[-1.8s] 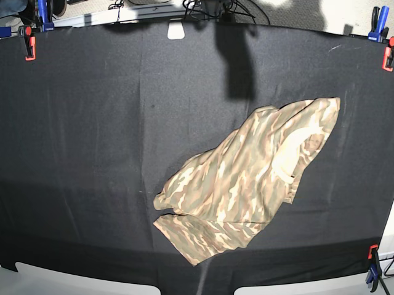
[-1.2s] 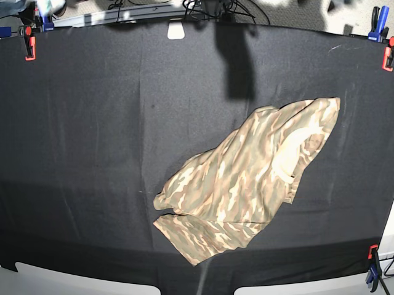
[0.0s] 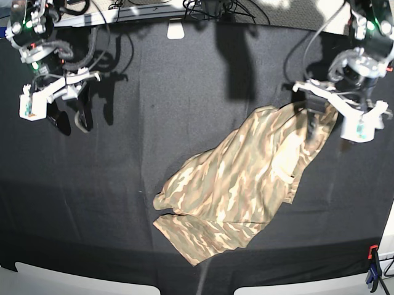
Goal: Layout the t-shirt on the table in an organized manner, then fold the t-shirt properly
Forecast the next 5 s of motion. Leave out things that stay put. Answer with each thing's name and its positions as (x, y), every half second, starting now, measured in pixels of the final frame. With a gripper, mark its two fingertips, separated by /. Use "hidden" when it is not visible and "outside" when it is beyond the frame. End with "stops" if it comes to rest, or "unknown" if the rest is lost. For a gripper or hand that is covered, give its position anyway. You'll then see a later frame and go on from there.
camouflage t-shirt: (244, 179) (244, 179) (244, 179) (244, 179) (244, 179) (239, 182) (231, 186) (222, 187) (222, 188) (220, 186) (217, 181)
robot's left gripper: (335, 146)/(305, 138) (322, 119)/(304, 117) (347, 106)/(331, 107) (335, 108)/(320, 109) (332, 110)/(328, 110) (310, 120)/(309, 120) (222, 115)/(222, 114) (154, 148)/(153, 147) (162, 185)/(161, 184) (136, 169)/(135, 168) (149, 188)/(127, 168)
robot's right gripper: (91, 126)/(73, 130) (93, 123)/(76, 127) (93, 122)/(76, 127) (93, 123)/(76, 127) (93, 123)/(76, 127) (93, 123)/(76, 127) (92, 126)/(75, 130) (84, 125)/(66, 130) (6, 126)/outside (21, 134)/(6, 133) (69, 143)/(53, 145)

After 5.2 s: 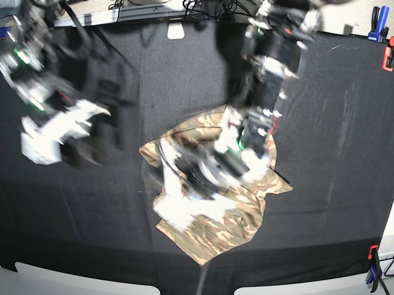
camouflage t-shirt: (217, 179) (216, 178) (215, 178) (216, 178) (216, 178) (216, 178) (203, 174) (151, 163) (119, 152) (112, 143) (109, 142)
robot's left gripper: (182, 204)/(160, 185) (278, 203)/(257, 187) (290, 195)/(269, 180) (301, 195)/(280, 180) (308, 196)/(287, 182) (308, 196)/(287, 182) (308, 196)/(287, 182) (298, 193)/(277, 179) (289, 190)/(267, 176) (233, 220)/(208, 205) (220, 173)/(198, 157)
robot's right gripper: (101, 158)/(84, 164) (149, 158)/(132, 168) (163, 154)/(148, 160) (155, 148)/(140, 156) (157, 144)/(145, 151) (151, 146)/(150, 146) (117, 142)/(116, 142) (11, 154)/(11, 154) outside outside outside

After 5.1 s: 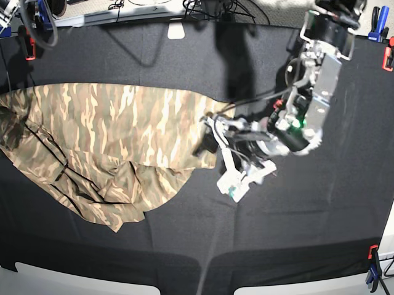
camouflage t-shirt: (108, 142) (107, 142) (103, 143) (109, 151) (123, 151) (144, 149) (188, 138) (200, 136) stops
robot's left gripper: (219, 169)/(196, 154) (217, 134)/(197, 123) (196, 127)/(195, 126) (211, 163)/(210, 162) (254, 161)/(254, 160) (297, 162)/(296, 162) (349, 141)/(349, 141) (346, 120)/(345, 119) (353, 128)/(343, 119) (339, 140)/(325, 127) (353, 152)/(342, 143)
robot's right gripper: outside outside outside outside (12, 179)/outside (51, 165)/(39, 164) (51, 164)/(39, 163) (56, 162)/(44, 161) (57, 161)/(45, 160) (58, 160)/(45, 159) (59, 158)/(46, 157)

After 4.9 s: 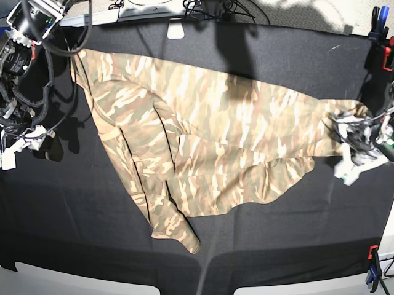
robot's left gripper: (349, 149)/(338, 140) (351, 157)/(349, 156) (356, 165)/(349, 160) (344, 147)/(335, 141) (343, 174)/(331, 168) (351, 165)/(341, 164) (351, 155)/(341, 154) (342, 152)/(332, 151) (338, 152)/(336, 152) (350, 149)/(350, 149) (355, 157)/(355, 157)

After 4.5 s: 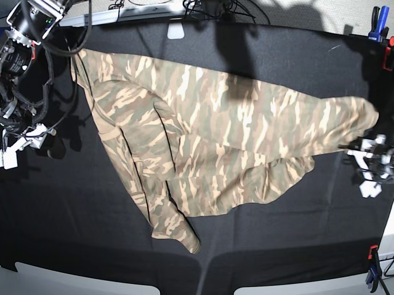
camouflage t-shirt: (204, 135) (204, 135) (203, 135) (205, 136) (208, 137) (204, 136) (203, 133) (210, 127) (213, 124) stops
robot's left gripper: (350, 149)/(350, 149) (355, 157)/(355, 157) (350, 120)/(350, 120) (354, 170)/(354, 170) (359, 178)/(359, 177) (352, 129)/(351, 129) (350, 74)/(350, 74) (357, 21)/(356, 20) (357, 15)/(357, 15) stops
robot's right gripper: (61, 155)/(49, 155) (61, 156)/(49, 155) (61, 156)/(49, 155) (61, 156)/(49, 155) (61, 156)/(49, 155) (61, 156)/(49, 155) (60, 157)/(48, 156) (60, 157)/(48, 157) (73, 161)/(61, 161) (153, 147)/(140, 157) (180, 142)/(168, 154)

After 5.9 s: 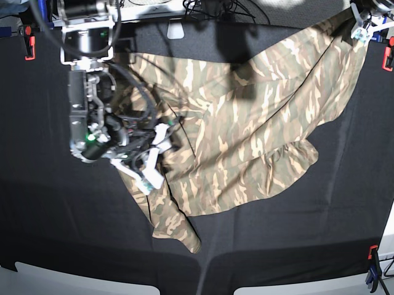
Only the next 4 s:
camouflage t-shirt: (213, 124) (213, 124) (214, 123) (214, 119) (213, 116) (211, 116) (208, 120) (207, 122) (210, 119)
robot's left gripper: (358, 15)/(357, 15) (358, 14)/(358, 13) (358, 14)/(358, 13) (359, 13)/(358, 12) (359, 21)/(358, 20) (358, 57)/(357, 57) (357, 68)/(356, 67) (359, 83)/(358, 83) (371, 89)/(349, 78)
robot's right gripper: (173, 146)/(160, 155) (173, 148)/(172, 148) (180, 104)/(180, 104) (134, 57)/(134, 58) (70, 67)/(69, 68) (69, 73)/(69, 74) (66, 81)/(66, 81) (66, 82)/(65, 82) (76, 80)/(55, 88)

